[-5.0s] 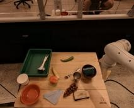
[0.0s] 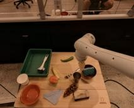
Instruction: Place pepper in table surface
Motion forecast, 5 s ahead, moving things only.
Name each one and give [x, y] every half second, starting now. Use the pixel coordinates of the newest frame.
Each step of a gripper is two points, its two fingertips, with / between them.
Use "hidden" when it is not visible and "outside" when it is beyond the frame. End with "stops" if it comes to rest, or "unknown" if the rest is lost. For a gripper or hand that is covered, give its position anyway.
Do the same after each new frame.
robot's right gripper: [82, 70]/[76, 57] [79, 69]/[73, 56] [77, 68]/[72, 55] [76, 67]/[70, 55] [74, 67]/[69, 55] [73, 67]/[68, 55] [72, 67]/[67, 55] [71, 67]/[67, 55] [71, 66]/[66, 55] [70, 66]/[66, 55] [70, 66]/[65, 55]

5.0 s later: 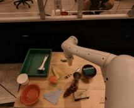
green chili pepper: [67, 60] [68, 60] [69, 61] [69, 61] [70, 62] [71, 62] [71, 63] [72, 63] [73, 64] [73, 64] [74, 65]
robot's right gripper: [70, 66]/[65, 55] [69, 66]/[64, 55] [68, 66]/[63, 55] [67, 66]/[62, 56] [67, 67]/[61, 58] [67, 68]/[62, 59] [68, 69]/[62, 59] [68, 70]/[63, 60] [68, 69]/[64, 62] [67, 66]/[66, 64] [68, 67]/[65, 63]

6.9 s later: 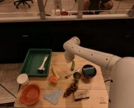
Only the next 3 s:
robot's right gripper: [69, 65]/[67, 62] [70, 66]/[66, 61] [71, 68]/[64, 60] [76, 68]/[68, 59] [76, 69]/[68, 60] [75, 68]/[69, 62] [73, 67]/[72, 65]

